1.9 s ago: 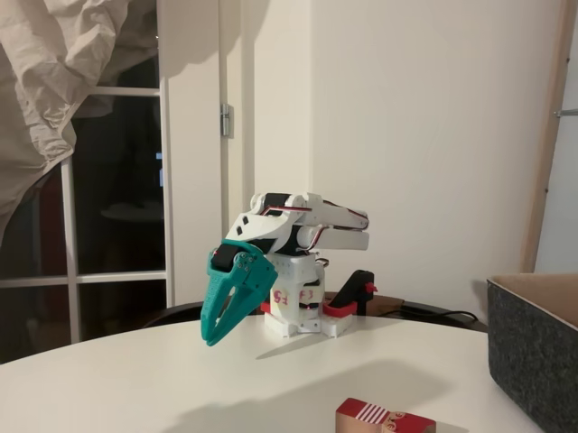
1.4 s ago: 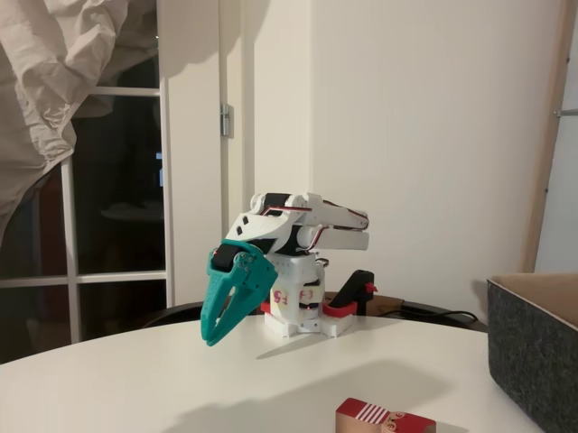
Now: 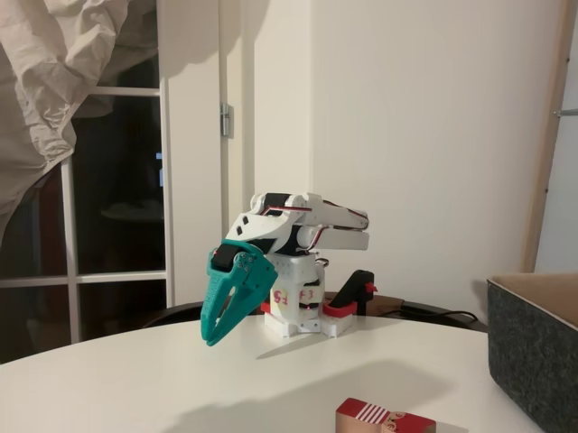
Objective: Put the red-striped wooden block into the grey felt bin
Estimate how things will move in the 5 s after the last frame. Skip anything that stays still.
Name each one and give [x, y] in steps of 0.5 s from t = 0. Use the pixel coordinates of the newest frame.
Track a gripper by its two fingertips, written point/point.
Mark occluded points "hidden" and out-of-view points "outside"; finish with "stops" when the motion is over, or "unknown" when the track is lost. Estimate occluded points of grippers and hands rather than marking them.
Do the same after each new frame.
gripper: [166, 295]/[166, 295] [166, 295]/[166, 295] [167, 292]/[164, 290] [191, 219]/[185, 214] [220, 149]/[211, 142] [260, 124]/[247, 113] [343, 147]/[329, 131] [407, 265]/[397, 236] [398, 313]/[388, 298] [453, 343]/[465, 334] [489, 379]/[509, 377]

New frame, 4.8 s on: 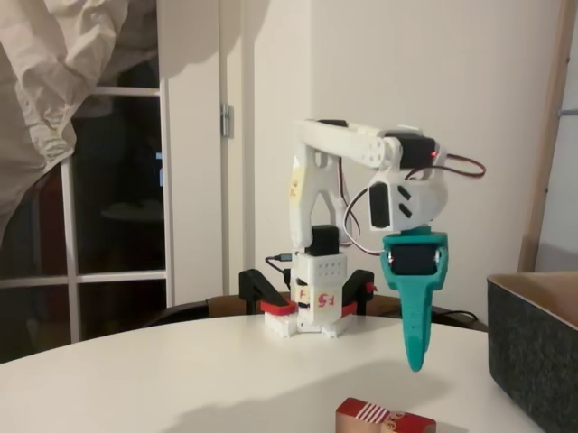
red-striped wooden block: [385, 427] [385, 427] [385, 427] [385, 427] [385, 426] [386, 426] [388, 425] [383, 426] [376, 422] [427, 351] [488, 270]
gripper: [488, 361]/[509, 356] [463, 392]/[466, 389] [438, 419]/[434, 424] outside outside outside outside outside outside [416, 337]/[407, 329] [455, 151]/[443, 132]

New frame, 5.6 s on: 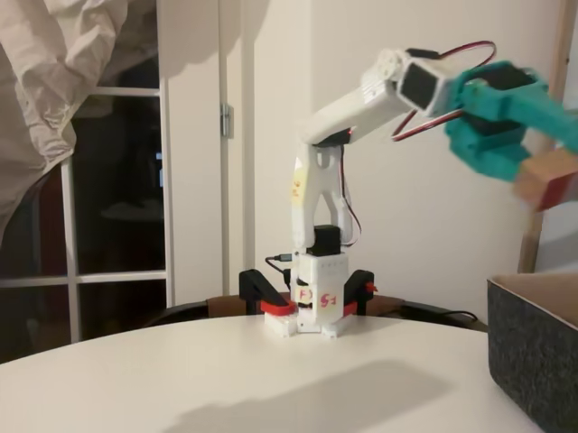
gripper: outside outside outside outside outside [491, 49]/[468, 4] [224, 112]/[182, 77] [156, 244]/[112, 219] [141, 203]/[125, 188] [165, 243]/[155, 233] [174, 295]/[164, 286]

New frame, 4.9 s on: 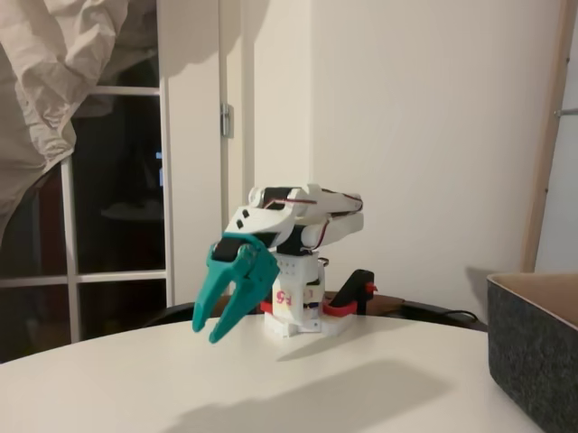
gripper: [172, 287]/[163, 278] [176, 305]/[165, 296] [175, 303]/[174, 303] stops

